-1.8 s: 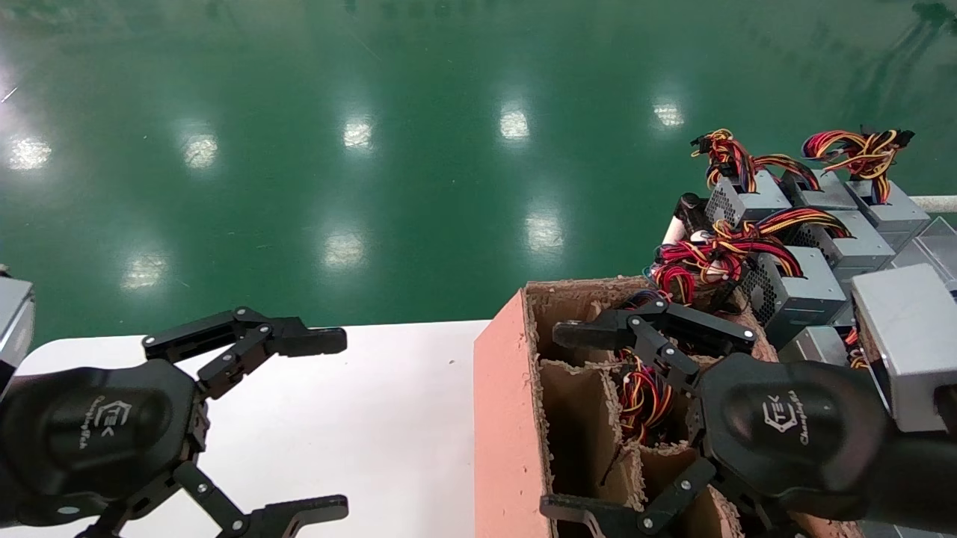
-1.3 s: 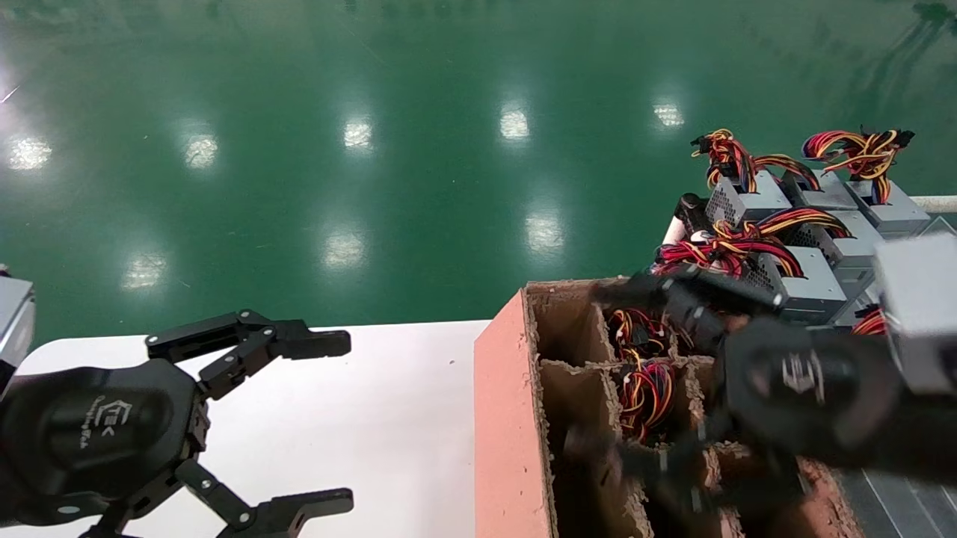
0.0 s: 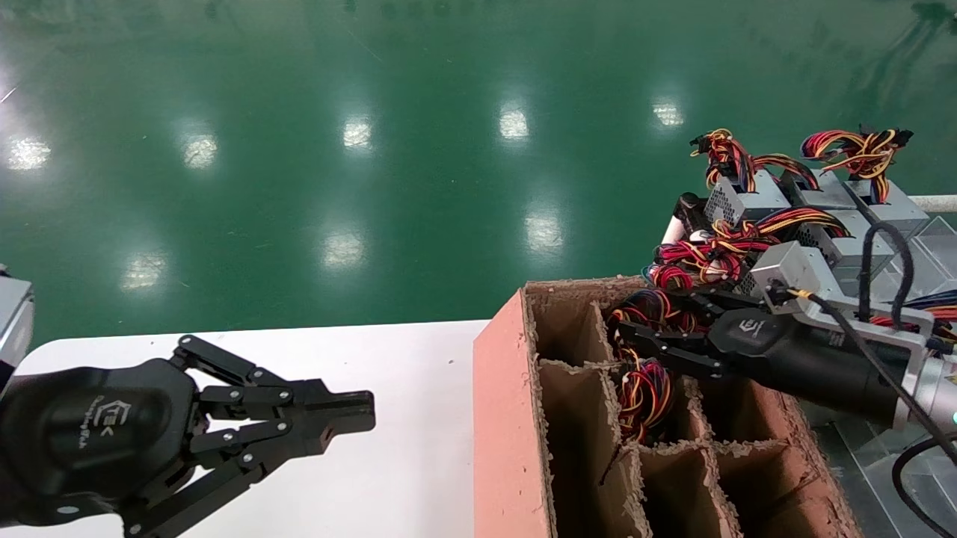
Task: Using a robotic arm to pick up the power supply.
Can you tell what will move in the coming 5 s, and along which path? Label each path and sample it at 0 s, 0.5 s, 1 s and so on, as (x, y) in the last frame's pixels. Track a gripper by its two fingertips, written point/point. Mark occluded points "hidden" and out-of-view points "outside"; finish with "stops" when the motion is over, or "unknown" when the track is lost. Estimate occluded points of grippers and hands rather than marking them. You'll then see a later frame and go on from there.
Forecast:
grey power supply with coloured cables: (630, 360) (630, 357) (631, 355) hidden hidden hidden hidden hidden (929, 261) stops
robot's right gripper: (618, 346)/(643, 316) (621, 337)/(632, 323) (631, 314)/(634, 309) (671, 186)/(674, 180) outside outside outside outside outside outside outside

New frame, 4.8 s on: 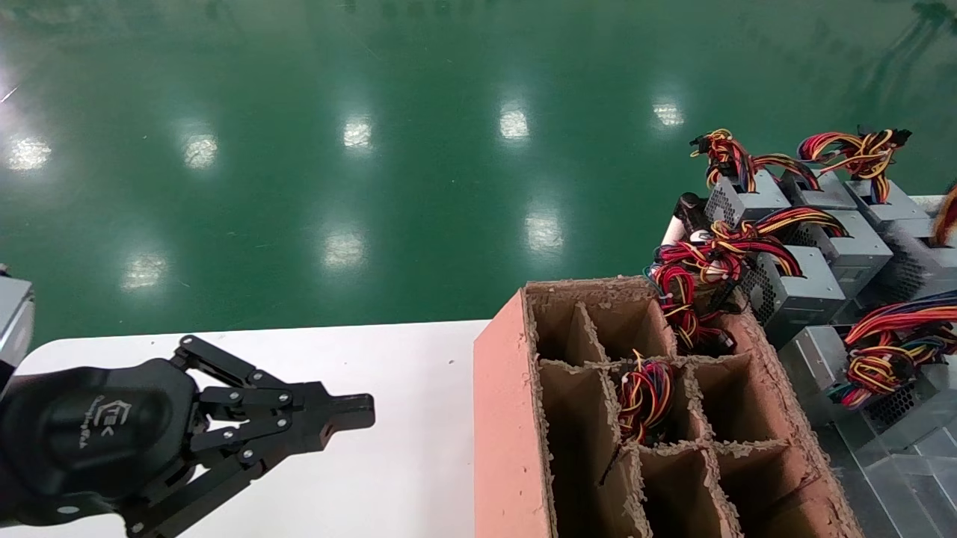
robot's left gripper: (373, 421)/(373, 413) (373, 421)/(373, 413) (373, 421)/(373, 413) (373, 421)/(373, 413) (373, 421)/(373, 413) (373, 421)/(373, 413) (372, 430)/(372, 405) (365, 462)/(366, 378) (348, 496)/(352, 355) (340, 508)/(345, 347) (339, 509)/(345, 347)
robot's right gripper: outside outside (951, 224)/outside (910, 210)/(940, 174) (837, 221)/(883, 156) (729, 292)/(765, 220) (645, 360)/(670, 279) (582, 447)/(594, 339) (553, 536)/(553, 390) (554, 533)/(555, 388) (555, 527)/(556, 385)

